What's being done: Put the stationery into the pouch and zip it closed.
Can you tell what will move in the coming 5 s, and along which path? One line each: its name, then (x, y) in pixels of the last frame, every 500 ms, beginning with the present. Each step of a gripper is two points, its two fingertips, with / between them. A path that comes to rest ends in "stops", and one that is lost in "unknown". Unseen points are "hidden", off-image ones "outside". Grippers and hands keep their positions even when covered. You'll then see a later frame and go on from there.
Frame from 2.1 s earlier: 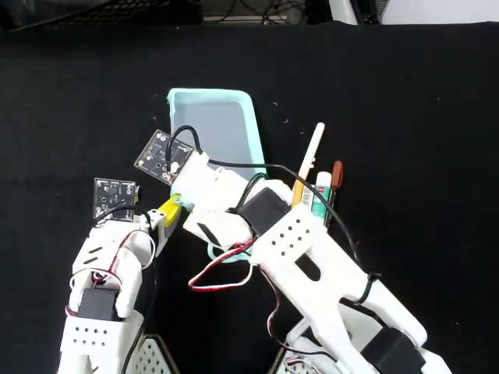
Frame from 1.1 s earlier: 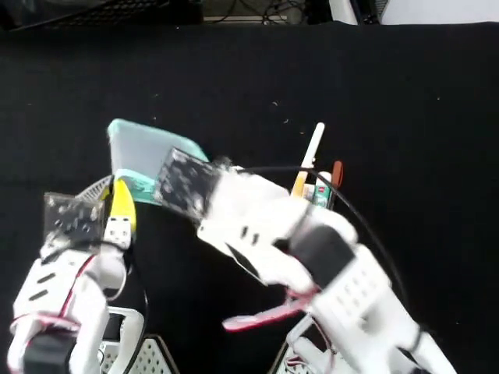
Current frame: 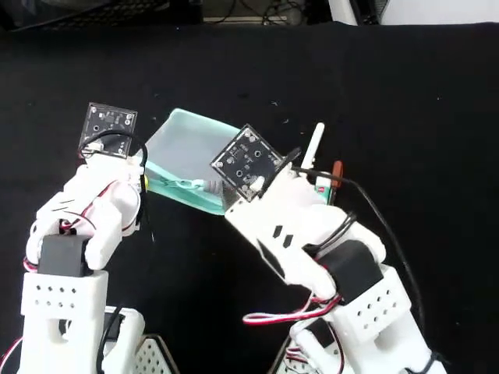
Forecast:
mint green mesh zipper pouch: (189, 161) (191, 160) (193, 158) (195, 156) (195, 155) (188, 159) (175, 167) (166, 173) (170, 180) (170, 174) (171, 173)
left gripper: (141, 167)/(136, 166) (141, 167)/(136, 166) (142, 167)/(136, 166) (142, 167)/(137, 166) (144, 167)/(138, 167) (139, 169)/(133, 167) (127, 170)/(121, 168) (113, 170)/(107, 168) (122, 172)/(116, 170) (118, 174)/(113, 173) (118, 172)/(113, 171)
right gripper: (204, 186)/(238, 161) (196, 184)/(220, 166) (188, 181)/(202, 170) (187, 179)/(192, 174) (211, 178)/(216, 173) (216, 176)/(222, 171) (210, 173)/(216, 168) (209, 175)/(215, 169) (213, 174)/(219, 169) (228, 166)/(233, 161) (233, 173)/(241, 164)

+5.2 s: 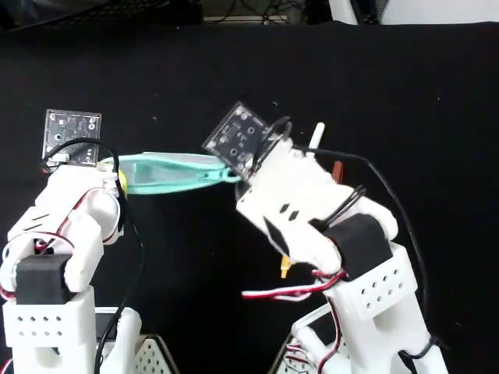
mint green mesh zipper pouch: (172, 173) (170, 176) (170, 177) (172, 184) stops
yellow pen: (292, 227) (292, 227) (292, 227) (292, 227) (289, 226) (294, 221) (298, 236) (303, 270) (306, 282) hidden (326, 273)
left gripper: (119, 171)/(113, 170) (117, 171)/(111, 170) (117, 172)/(111, 171) (124, 182)/(119, 179) stops
right gripper: (235, 178)/(244, 166) (264, 224)/(280, 197) (293, 191)/(316, 187) (289, 198)/(308, 195) (292, 192)/(301, 192) (290, 180)/(300, 179) (283, 194)/(293, 191) (278, 234)/(286, 229) (281, 248)/(292, 241) (282, 249)/(296, 240) (289, 249)/(298, 241)

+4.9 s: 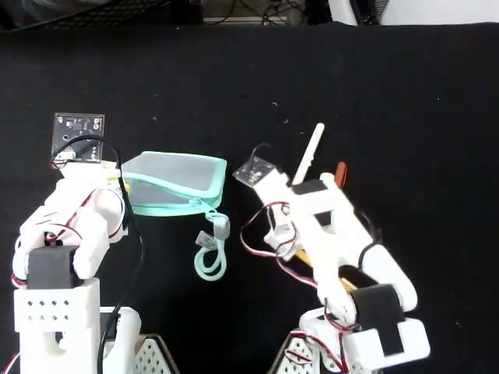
yellow pen: (325, 272) (331, 276) (337, 286) (337, 283) (335, 283) (329, 263) (288, 220) (204, 191) (192, 198) (180, 206) (172, 198)
right gripper: (288, 250)/(297, 242) (293, 245)/(302, 238) (293, 258)/(304, 249) (295, 261)/(302, 252) (296, 259)/(304, 252) (291, 230)/(302, 223) (253, 186)/(267, 176) (175, 176)/(190, 160) (160, 185)/(173, 169) (144, 195)/(156, 178) (140, 196)/(151, 181)

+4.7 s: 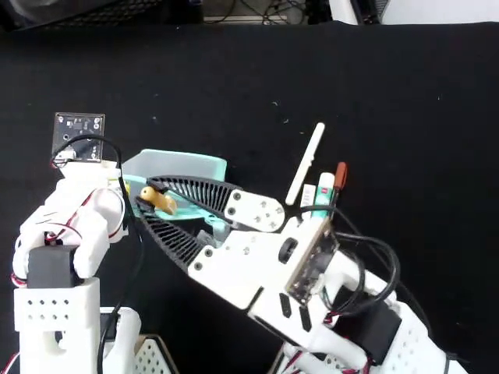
yellow pen: (175, 209) (169, 191) (173, 189) (177, 181) (181, 175) stops
white eraser with barcode sleeve: (306, 206) (306, 206) (306, 206) hidden hidden (306, 206) (307, 211) (308, 235) (309, 265) (309, 274) (311, 262)
right gripper: (138, 199)/(149, 182) (142, 194)/(152, 180) (161, 205)/(172, 181) (225, 183)/(241, 165) (281, 172)/(301, 161) (299, 198)/(319, 195) (300, 204)/(315, 203) (298, 228)/(312, 223) (296, 257)/(310, 250) (296, 265)/(309, 258) (297, 253)/(311, 246)

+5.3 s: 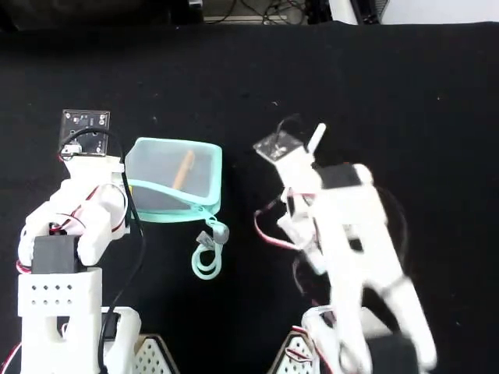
white eraser with barcode sleeve: (312, 252) (264, 235) (215, 218) (167, 201) (175, 199) (165, 187) (164, 158) stops
white pen: (303, 163) (303, 163) (303, 163) (303, 163) (303, 163) (303, 163) (303, 163) (303, 163) (303, 163) (297, 164) (294, 183)
right gripper: (298, 244)/(312, 237) (247, 230)/(261, 219) (197, 215)/(209, 201) (147, 201)/(158, 182) (157, 200)/(168, 182) (193, 200)/(212, 166) (258, 165)/(274, 154) (288, 169)/(316, 165) (292, 159)/(313, 157) (294, 156)/(305, 156) (286, 169)/(297, 168)

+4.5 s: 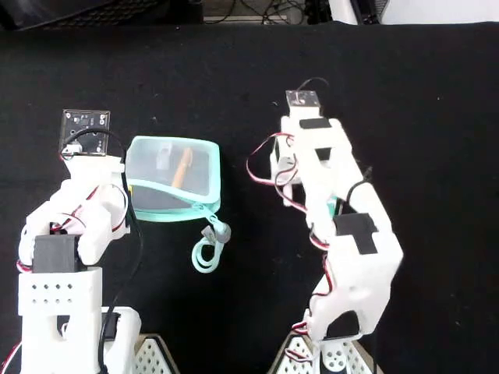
yellow pen: (180, 173) (180, 173) (180, 173) (180, 173) (180, 173) (180, 173) (180, 173) (180, 172) (180, 171) (180, 171) (162, 161)
white pen: (297, 164) (294, 183) (290, 201) (287, 220) (288, 218) (290, 231) (272, 213) (225, 204) (175, 199) (162, 196) (158, 180)
right gripper: (294, 156)/(305, 156) (286, 169)/(297, 168) (278, 183)/(289, 180) (271, 196)/(281, 192) (271, 195)/(281, 189) (269, 203)/(279, 198) (247, 189)/(263, 177) (200, 190)/(216, 173) (150, 194)/(164, 175) (136, 192)/(148, 174) (165, 184)/(177, 171)

